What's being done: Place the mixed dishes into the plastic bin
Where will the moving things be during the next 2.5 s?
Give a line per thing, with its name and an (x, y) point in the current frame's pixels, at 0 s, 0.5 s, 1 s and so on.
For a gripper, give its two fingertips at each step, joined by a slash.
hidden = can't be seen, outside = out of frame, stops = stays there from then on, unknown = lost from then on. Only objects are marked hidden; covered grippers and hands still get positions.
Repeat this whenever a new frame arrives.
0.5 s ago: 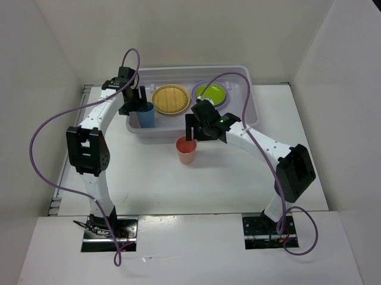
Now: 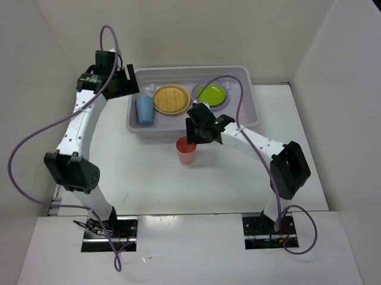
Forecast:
salmon-pink plastic cup: (186, 150) (186, 151) (207, 105) (231, 97) (235, 110) (237, 112)
robot's left gripper: (119, 94)/(137, 90) (93, 67)/(114, 61) (99, 75)/(119, 70) (99, 80)/(119, 76) (107, 87)/(126, 83) (107, 88)/(126, 84)
robot's right gripper: (188, 141)/(199, 141) (194, 145)/(194, 145) (209, 106)/(209, 106) (243, 97)/(243, 97) (244, 109)/(245, 109) (238, 103)/(253, 109)

